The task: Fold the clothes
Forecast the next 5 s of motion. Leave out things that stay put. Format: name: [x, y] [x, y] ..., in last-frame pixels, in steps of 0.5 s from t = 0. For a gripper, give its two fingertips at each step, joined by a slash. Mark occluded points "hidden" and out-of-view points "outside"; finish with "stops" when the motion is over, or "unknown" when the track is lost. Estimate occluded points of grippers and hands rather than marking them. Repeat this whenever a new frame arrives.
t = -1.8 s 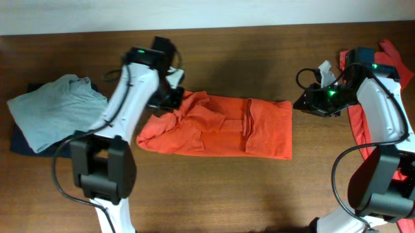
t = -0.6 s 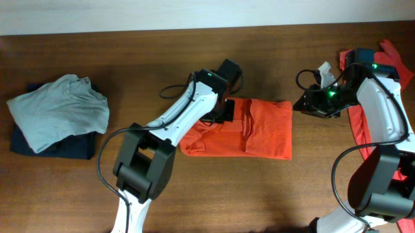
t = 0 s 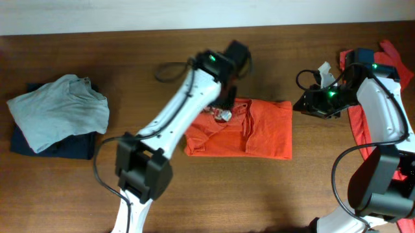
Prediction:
robot's left gripper: [205, 102]/[224, 105] [166, 104]/[167, 104] [212, 130]/[212, 130] [225, 134]/[226, 135] [220, 118]/[229, 122] [213, 101]/[222, 104] [209, 132]/[218, 140] [205, 137]/[215, 150] [210, 138]/[222, 161] [219, 146]/[224, 160] [221, 132]/[223, 138]
robot's right gripper: [294, 108]/[301, 111] [294, 109]/[301, 112] [294, 110]/[301, 113] [294, 110]/[301, 113] [290, 111]/[305, 117] [290, 113]/[304, 119] [291, 114]/[306, 120] [291, 116]/[307, 123] stops

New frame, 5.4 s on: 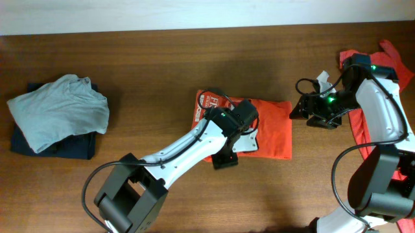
orange T-shirt with white print: [240, 127] [239, 126] [239, 126] [239, 126] [239, 126] [239, 126] [239, 126] [230, 126] [228, 126] [243, 127] [253, 127]
robot's left gripper: [219, 143]/[224, 164] [217, 149]/[217, 149] [221, 124]/[221, 124] [227, 136]/[229, 138] [230, 135]/[235, 143] [166, 95]/[186, 99] [190, 114]/[205, 113] [203, 120]/[203, 120] [200, 105]/[201, 106] [250, 115]/[251, 116] [260, 118]/[270, 122]
robot's right gripper: [291, 116]/[307, 123] [291, 116]/[307, 123] [291, 116]/[307, 123] [291, 117]/[307, 123] [291, 117]/[307, 123] [292, 117]/[308, 124] [297, 114]/[314, 122] [308, 114]/[325, 124] stops

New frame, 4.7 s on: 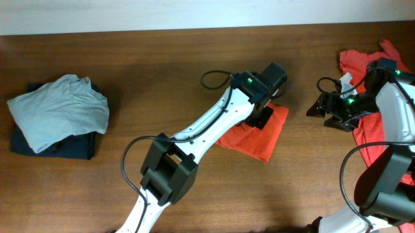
orange T-shirt with white print: [252, 128] [253, 125] [251, 125] [251, 125] [252, 125] [255, 125] [262, 125] [268, 125] [273, 125] [276, 126] [277, 127]
robot's left gripper: [252, 118]/[254, 119] [270, 121]/[280, 126] [227, 80]/[245, 87] [163, 61]/[184, 63] [166, 61]/[187, 64] [166, 60]/[187, 63] [166, 60]/[187, 63] [171, 61]/[192, 66] [171, 62]/[193, 66] [202, 67]/[220, 76] [258, 110]/[262, 117]
robot's right gripper: [308, 114]/[324, 123] [307, 114]/[324, 123] [293, 119]/[310, 129] [239, 134]/[259, 144] [240, 139]/[259, 151] [261, 135]/[264, 136] [285, 131]/[290, 132] [300, 130]/[307, 132] [291, 145]/[292, 145] [289, 136]/[294, 138] [302, 138]/[304, 139]

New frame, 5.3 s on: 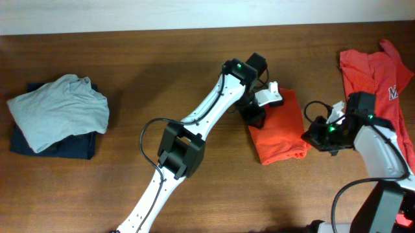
orange T-shirt with white print: [277, 127] [277, 127] [277, 127] [277, 127] [277, 127] [277, 127] [275, 127] [262, 126] [248, 124] [253, 127] [228, 109]
robot's left gripper: [260, 120]/[263, 126] [245, 114]/[249, 119] [251, 106]/[256, 114] [239, 106]/[246, 113] [235, 110]/[252, 110] [230, 117]/[249, 115] [170, 97]/[186, 95] [155, 85]/[175, 80] [218, 124]/[238, 118] [233, 133]/[255, 122] [246, 130]/[248, 129]
robot's right gripper: [302, 137]/[303, 138] [306, 136]/[309, 138] [284, 99]/[286, 99] [274, 104]/[279, 107] [298, 85]/[308, 89] [322, 112]/[331, 117] [294, 135]/[296, 136] [272, 137]/[275, 138] [277, 115]/[280, 116] [270, 123]/[270, 123] [272, 127]/[272, 127]

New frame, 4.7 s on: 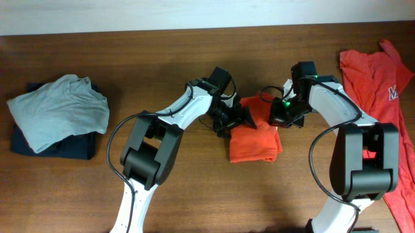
orange T-shirt with white print: [255, 129] [204, 92] [137, 61] [88, 91] [56, 109] [52, 110] stops
folded light grey garment: [58, 111] [58, 111] [58, 111] [61, 115] [63, 118] stops
robot's left gripper: [239, 135]/[257, 127] [232, 126]/[235, 126] [118, 67]/[121, 66] [56, 108]/[57, 106] [36, 149]/[40, 129] [29, 104]/[29, 104] [30, 127]/[37, 120] [56, 79]/[76, 77] [56, 108]/[98, 104] stops
robot's right gripper: [270, 123]/[271, 124] [281, 126]/[282, 127] [291, 115]/[293, 116] [292, 118]/[293, 118] [292, 120]/[293, 121] [291, 119]/[293, 120] [290, 119]/[294, 121] [303, 92]/[330, 91] [309, 124]/[347, 117] [313, 128]/[354, 122] [307, 154]/[345, 155]

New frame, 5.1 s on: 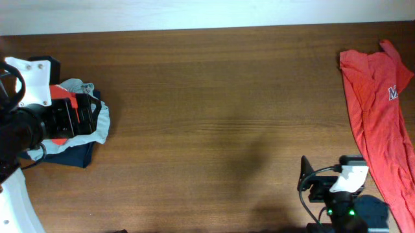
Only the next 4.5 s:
robot's left gripper: [55, 108]/[98, 104] [55, 108]/[98, 104] [55, 108]/[98, 104] [55, 108]/[98, 104] [64, 118]/[112, 124] [125, 147]/[157, 159] [137, 150]/[168, 164] stops
robot's right gripper: [303, 157]/[339, 158] [296, 159]/[329, 159] stops

